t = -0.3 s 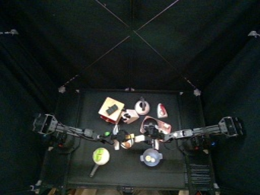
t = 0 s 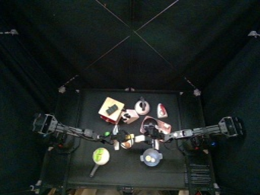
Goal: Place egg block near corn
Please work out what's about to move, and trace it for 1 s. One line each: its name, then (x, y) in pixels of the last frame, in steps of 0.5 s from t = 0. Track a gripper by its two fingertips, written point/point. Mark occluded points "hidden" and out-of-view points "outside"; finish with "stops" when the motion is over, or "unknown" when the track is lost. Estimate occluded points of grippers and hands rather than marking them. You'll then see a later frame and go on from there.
left gripper: (134, 137)/(133, 135) (124, 134)/(123, 132) (114, 126)/(112, 124)

